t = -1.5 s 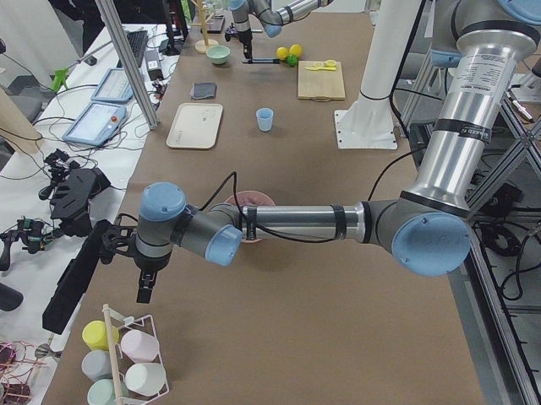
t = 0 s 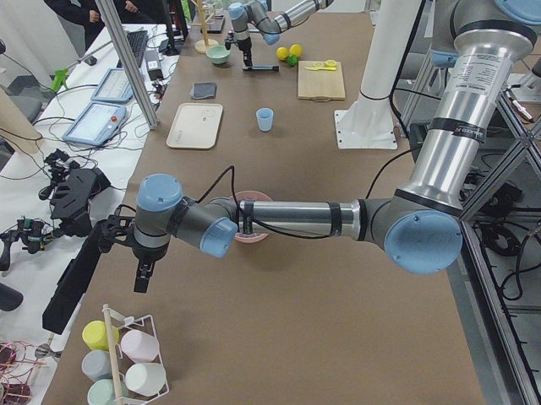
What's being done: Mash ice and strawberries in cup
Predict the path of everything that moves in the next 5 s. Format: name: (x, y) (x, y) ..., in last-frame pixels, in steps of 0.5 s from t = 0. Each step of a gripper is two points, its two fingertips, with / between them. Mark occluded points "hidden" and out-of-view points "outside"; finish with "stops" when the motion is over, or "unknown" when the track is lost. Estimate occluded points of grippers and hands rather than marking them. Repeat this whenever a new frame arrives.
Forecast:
robot's left gripper: (141, 290)/(150, 260) (140, 288)/(148, 258) (138, 286)/(146, 256) (136, 282)/(145, 253) (136, 269)/(146, 240) (146, 262)/(156, 233) (150, 264)/(160, 235) (159, 264)/(167, 236) (178, 270)/(186, 242) (208, 280)/(214, 250) (215, 281)/(220, 251)
robot's right gripper: (251, 72)/(251, 69) (249, 72)/(250, 64) (244, 66)/(245, 58) (235, 50)/(238, 43) (242, 31)/(244, 25) (253, 16)/(255, 10) (258, 7)/(260, 0) (262, 4)/outside stops

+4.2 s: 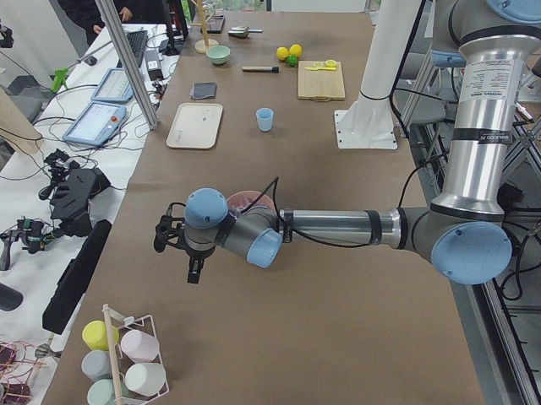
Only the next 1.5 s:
robot's left gripper: (194, 276)/(200, 247) (213, 281)/(218, 250) (215, 282)/(220, 252) (218, 285)/(223, 255)

